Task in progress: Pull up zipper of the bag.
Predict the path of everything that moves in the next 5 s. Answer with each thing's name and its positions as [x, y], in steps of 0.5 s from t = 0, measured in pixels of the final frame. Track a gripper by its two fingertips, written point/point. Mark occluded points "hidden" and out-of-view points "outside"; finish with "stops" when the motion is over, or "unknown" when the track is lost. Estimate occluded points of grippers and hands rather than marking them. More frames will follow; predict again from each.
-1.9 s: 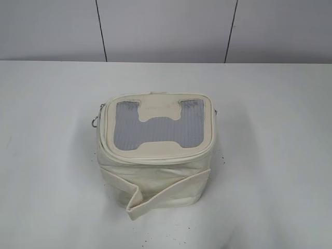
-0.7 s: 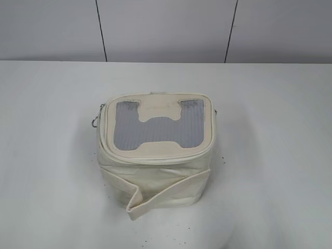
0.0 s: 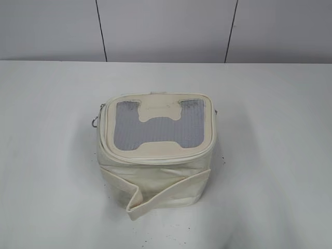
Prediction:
metal ring zipper pull: [96, 118] [96, 118] [96, 118] [96, 118] [96, 118] [95, 117] [94, 115] [93, 114] [94, 118] [95, 121] [92, 130]
robot's left gripper: outside outside [4, 135]/[18, 134] [30, 118]/[44, 117] [53, 115]/[65, 113] [71, 123]/[82, 126] [61, 118]/[77, 128] [74, 107]/[85, 125] [82, 106]/[91, 125] [88, 122]/[88, 122] [82, 131]/[82, 131]
robot's right gripper: outside outside [258, 65]/[275, 44] [167, 69]/[176, 52] [130, 97]/[136, 84] [127, 106]/[133, 97] [131, 105]/[132, 103] [132, 106]/[133, 105] [132, 106]/[133, 105] [132, 105]/[132, 104] [134, 101]/[134, 100]

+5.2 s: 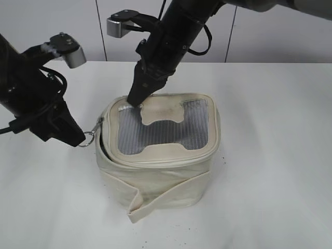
cream fabric bag with mesh lid: [158, 151] [158, 151] [158, 152] [158, 152] [157, 152] [157, 152] [157, 152] [157, 152] [156, 154] [154, 154] [151, 155]
metal ring zipper pull: [90, 134] [100, 170] [147, 178] [171, 182] [160, 182] [160, 182] [160, 182] [160, 182] [160, 185] [159, 186] [157, 187]
robot's left gripper: [78, 142]/[78, 142] [90, 176]/[90, 176] [150, 190]/[150, 190] [171, 195]/[171, 196] [150, 134]/[166, 154] [121, 74]/[140, 86] [160, 69]/[175, 79] [177, 92]/[190, 103] [178, 105]/[189, 115] [178, 114]/[180, 116] [174, 113]/[176, 115]
robot's right gripper: [134, 101]/[135, 100] [134, 101]/[135, 100] [134, 100]/[135, 99] [134, 100]/[135, 100] [129, 96]/[143, 86] [161, 72]/[179, 65] [208, 41]/[228, 38] [229, 54]/[251, 51] [242, 60]/[266, 57] [257, 109]/[282, 104] [229, 137]/[248, 129]

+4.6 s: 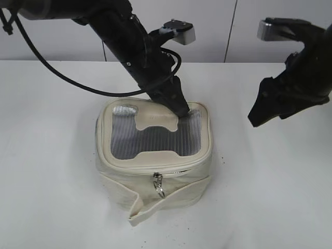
cream fabric bag with mesh lid: [154, 155] [150, 156] [148, 156] stops
robot's left gripper: [176, 114]/[178, 116] [171, 112]/[173, 114] [169, 112]/[170, 114] stops
robot's right gripper: [251, 123]/[275, 117] [226, 140]/[244, 131] [214, 130]/[229, 118] [209, 143]/[222, 130] [193, 131]/[202, 121] [204, 143]/[204, 143] [214, 140]/[214, 140] [217, 141]/[225, 126] [206, 130]/[212, 115] [195, 133]/[197, 124] [206, 140]/[206, 140]

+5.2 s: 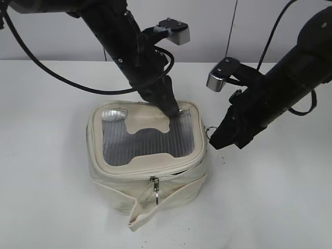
metal ring zipper pull: [156, 191] [147, 201] [145, 205] [156, 197] [168, 188] [146, 192] [152, 192] [155, 192] [160, 193] stops
metal ring zipper pull: [210, 132] [212, 143] [220, 149] [212, 168] [204, 187] hidden hidden hidden [174, 190] stops
robot's left gripper: [169, 113]/[170, 115] [170, 118]/[172, 119] [173, 120]/[175, 121] [173, 108]/[174, 109] [172, 106]/[173, 107] [170, 111]/[172, 111] [169, 108]/[170, 109] [162, 82]/[171, 87] [101, 30]/[113, 36] outside/[1, 21] outside
robot's right gripper: [215, 147]/[215, 147] [220, 161]/[220, 161] [234, 172]/[234, 171] [248, 180]/[248, 180] [211, 216]/[211, 215] [142, 231]/[142, 231] outside/[109, 234] [155, 193]/[187, 162] [246, 125]/[280, 111] outside outside

